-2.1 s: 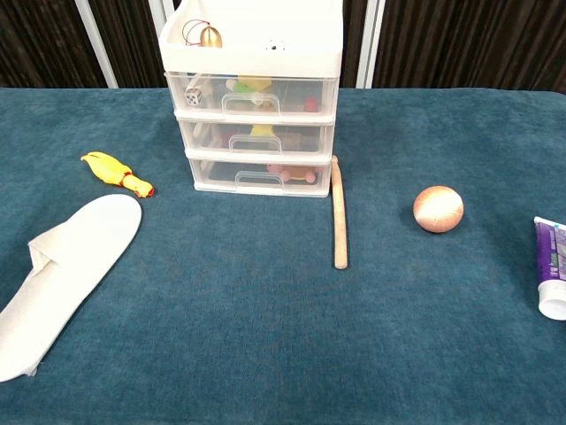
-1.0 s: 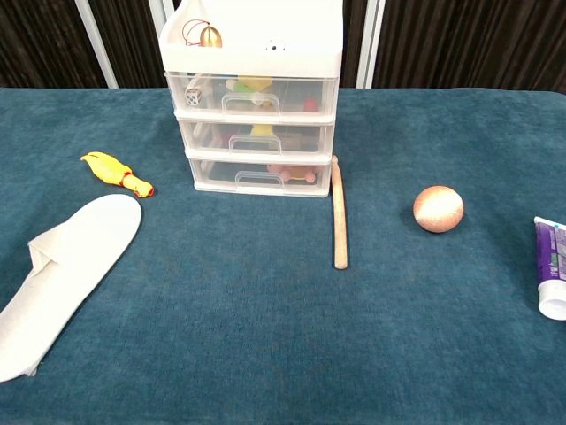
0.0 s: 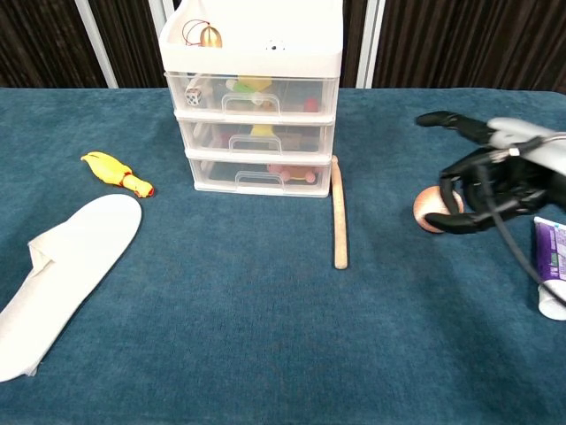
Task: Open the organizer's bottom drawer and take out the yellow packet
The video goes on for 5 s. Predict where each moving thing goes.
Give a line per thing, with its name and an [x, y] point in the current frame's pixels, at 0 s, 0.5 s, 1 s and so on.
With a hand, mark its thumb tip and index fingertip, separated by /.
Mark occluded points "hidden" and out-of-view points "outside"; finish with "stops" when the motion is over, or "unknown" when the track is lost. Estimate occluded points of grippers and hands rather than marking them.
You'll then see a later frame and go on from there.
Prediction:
clear plastic drawer: [256, 131] [256, 131] [256, 131] [256, 131] [256, 131] [256, 131] [256, 131] [255, 131] [253, 130] [250, 133] [247, 137]
five-fingered robot hand: [417, 120]/[426, 218] [326, 146]/[322, 222] [271, 150]/[259, 213] [252, 145]/[236, 202] [247, 144]/[229, 197] [242, 145]/[223, 194] [235, 145]/[215, 194] [231, 145]/[210, 195] [229, 145]/[207, 196] [224, 149]/[204, 198] [218, 157]/[200, 207]

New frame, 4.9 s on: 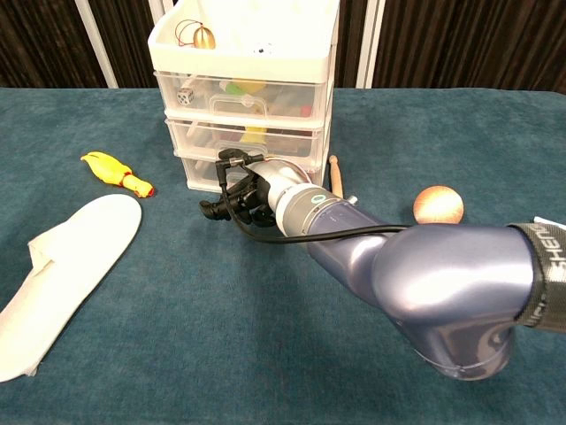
clear plastic drawer: [248, 135] [242, 143] [242, 143] [242, 143] [242, 143] [242, 143] [242, 145] [240, 148] [237, 153] [234, 159] [232, 165]
yellow packet: [254, 137] [249, 141] [249, 142] [249, 142] [249, 142] [249, 142] [249, 143] [247, 146] [244, 152] [240, 159] [238, 165]
five-fingered robot hand: [219, 155]/[201, 205] [210, 165]/[195, 216] [214, 170]/[202, 219] [202, 164]/[195, 219] [209, 141]/[207, 200] [227, 129]/[226, 189] [233, 140]/[232, 197] [232, 147]/[230, 200] [230, 155]/[228, 206] [228, 164]/[228, 215] [226, 171]/[226, 223]

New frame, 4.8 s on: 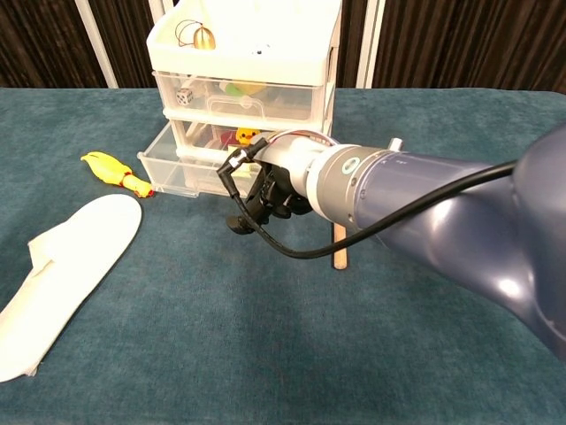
clear plastic drawer: [233, 163] [230, 168] [229, 173] stops
yellow packet: [239, 163] [236, 169] [234, 174] [233, 175] stops
five-fingered robot hand: [227, 168]/[227, 220] [224, 176]/[225, 228] [222, 182]/[224, 235] [220, 182]/[222, 233] [224, 182]/[229, 232] [228, 182]/[236, 230] [217, 146]/[225, 198] [190, 114]/[239, 185] [181, 115]/[238, 175] [191, 135]/[250, 177] [203, 155]/[258, 185]

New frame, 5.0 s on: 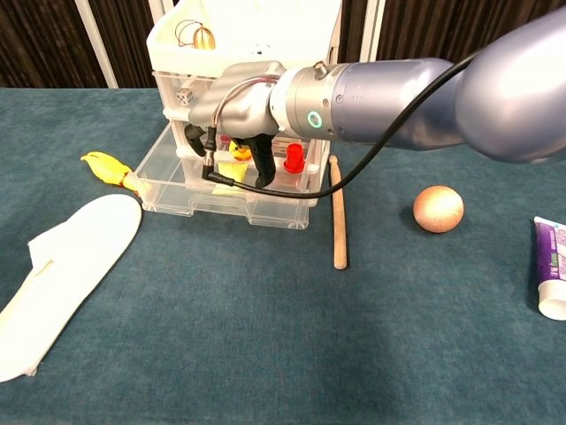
yellow packet: [231, 179] [231, 179] [232, 180] [233, 182] [233, 184] [230, 180] [226, 161] [249, 107] [381, 97] [423, 146] [406, 201]
five-fingered robot hand: [203, 155]/[258, 185] [213, 166]/[254, 185] [217, 173]/[254, 187] [221, 179]/[252, 188] [222, 183]/[249, 189] [218, 178]/[242, 187] [212, 154]/[236, 171] [231, 93]/[262, 117] [365, 87]/[392, 109] [410, 138]/[433, 155] [395, 194]/[415, 209]

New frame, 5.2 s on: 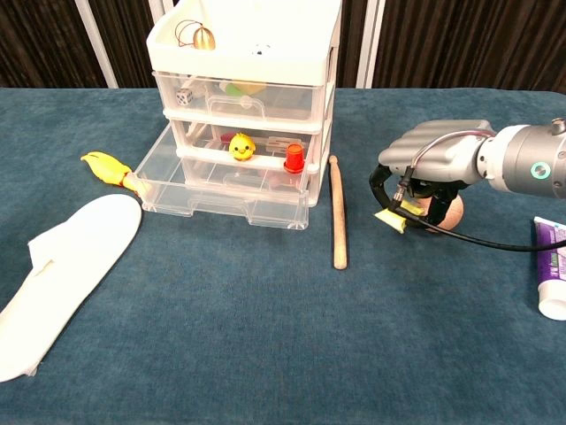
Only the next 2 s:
yellow packet: [400, 215] [407, 242] [411, 253] stops
five-fingered robot hand: [389, 208]/[409, 222] [374, 201]/[422, 238] [391, 161]/[452, 210] outside outside

